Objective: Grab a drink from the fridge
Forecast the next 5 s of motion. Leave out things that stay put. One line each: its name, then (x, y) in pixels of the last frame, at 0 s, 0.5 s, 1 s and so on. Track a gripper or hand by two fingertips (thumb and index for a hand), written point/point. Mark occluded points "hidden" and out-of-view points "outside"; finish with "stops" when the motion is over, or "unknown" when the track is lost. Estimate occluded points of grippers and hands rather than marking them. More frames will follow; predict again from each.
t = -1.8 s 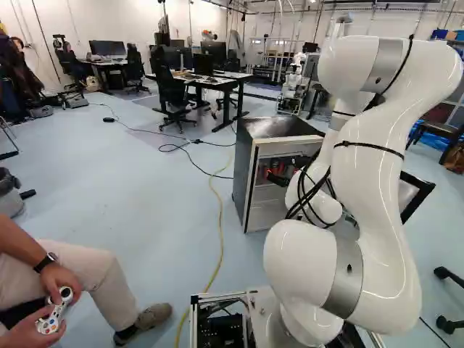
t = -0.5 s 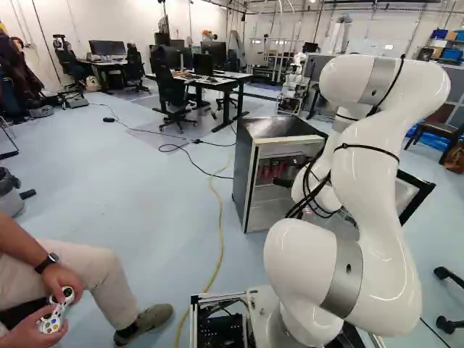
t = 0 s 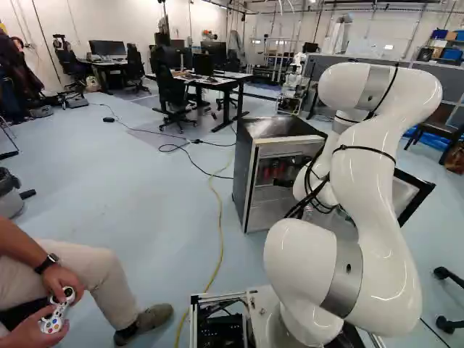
robot's right gripper: (273, 178)/(295, 177) (273, 179)/(294, 177) (273, 175)/(292, 172) (271, 172)/(290, 168) (271, 175)/(290, 172) (270, 179)/(289, 176) (270, 179)/(288, 176) stops

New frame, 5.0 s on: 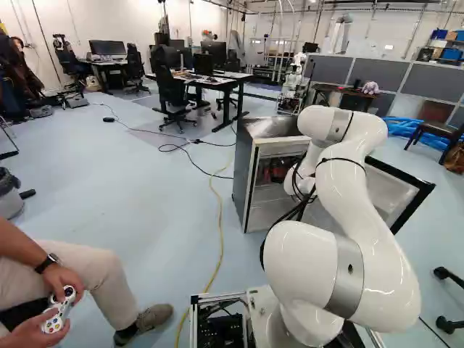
hand on the left: (57, 310)/(70, 320) (57, 311)/(70, 320) (57, 312)/(70, 320) (57, 312)/(70, 320) (58, 311)/(70, 320) (59, 311)/(70, 320) (58, 314)/(69, 320) (51, 323)/(69, 320) (52, 320)/(69, 320) (57, 319)/(73, 320) (79, 317)/(91, 320)
hand on the right: (61, 300)/(76, 302) (61, 300)/(76, 302) (62, 299)/(76, 302) (62, 299)/(76, 302) (62, 299)/(76, 301) (63, 298)/(76, 301) (63, 298)/(76, 301) (62, 297)/(76, 301) (60, 298)/(76, 301) (63, 298)/(80, 300) (83, 296)/(97, 296)

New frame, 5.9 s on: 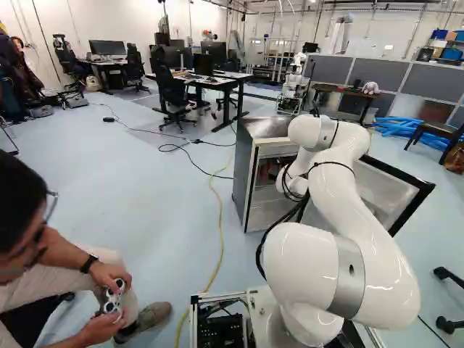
hand on the left: (119, 313)/(125, 320) (128, 313)/(136, 318) (137, 313)/(148, 317) (143, 313)/(154, 316) stops
hand on the right: (117, 292)/(128, 289) (126, 295)/(138, 292) (134, 298)/(147, 294) (139, 300)/(153, 296) (140, 301)/(153, 296) (142, 301)/(154, 296) (142, 302)/(154, 295) (143, 303)/(154, 295) (143, 300)/(154, 296) (144, 291)/(154, 297) (144, 291)/(154, 297)
robot's right gripper: (271, 173)/(281, 172) (268, 174)/(286, 172) (268, 174)/(286, 172) (267, 174)/(286, 172) (267, 176)/(286, 174) (265, 176)/(284, 174) (262, 176)/(281, 174) (259, 177)/(277, 174) (261, 175)/(278, 172) stops

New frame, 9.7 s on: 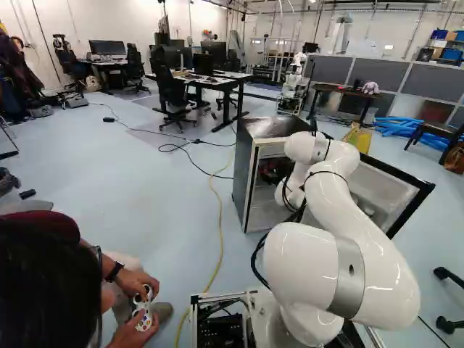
red soda can: (264, 173) (264, 173) (264, 173) (265, 173) (268, 175) (271, 177) (275, 180) (281, 181) (286, 180) (291, 179) (293, 174)
hand on the left: (144, 311)/(157, 315) (144, 315)/(157, 316) (145, 319)/(157, 316) (145, 321)/(157, 316) (145, 319)/(157, 316) (145, 318)/(157, 316) (143, 312)/(155, 314) (129, 308)/(142, 317) (98, 308)/(111, 320) (63, 309)/(77, 324) (59, 309)/(74, 324)
hand on the right: (145, 298)/(156, 294) (143, 299)/(156, 295) (141, 301)/(155, 295) (139, 302)/(155, 296) (138, 304)/(155, 296) (137, 305)/(155, 296) (135, 304)/(153, 294) (120, 303)/(140, 293) (93, 301)/(113, 297) (63, 298)/(83, 302) (60, 299)/(80, 302)
robot's right gripper: (260, 170)/(271, 168) (258, 170)/(269, 167) (260, 169)/(266, 167) (260, 170)/(266, 169) (263, 173)/(268, 172) (266, 176)/(272, 175) (271, 177)/(277, 177) (277, 178)/(284, 178) (283, 178)/(290, 178) (287, 175)/(294, 176) (288, 170)/(296, 170)

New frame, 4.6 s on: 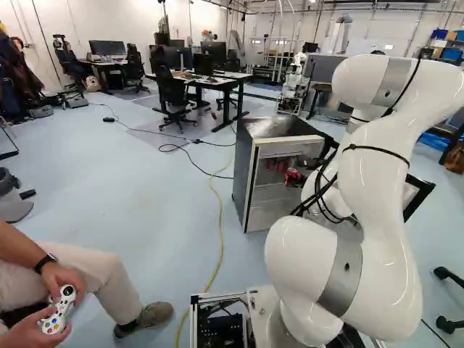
red soda can: (291, 178) (293, 173) (295, 168) (296, 164) (297, 159) (299, 152) (299, 145) (299, 139) (298, 133) (297, 127) (296, 124)
hand on the left: (56, 309)/(70, 325) (60, 309)/(75, 324) (64, 309)/(79, 323) (65, 310)/(80, 322) stops
hand on the right: (57, 298)/(77, 303) (61, 299)/(80, 301) (66, 300)/(84, 300) (67, 300)/(84, 299) (69, 299)/(85, 299) (70, 299)/(85, 299) stops
robot's right gripper: (287, 174)/(294, 174) (288, 169)/(296, 169) (290, 165)/(298, 164) (291, 162)/(299, 161) (292, 156)/(301, 155) (293, 149)/(302, 148) (294, 143)/(302, 142) (294, 137)/(302, 135) (294, 131)/(302, 129) (293, 125)/(301, 123) (289, 121)/(297, 119)

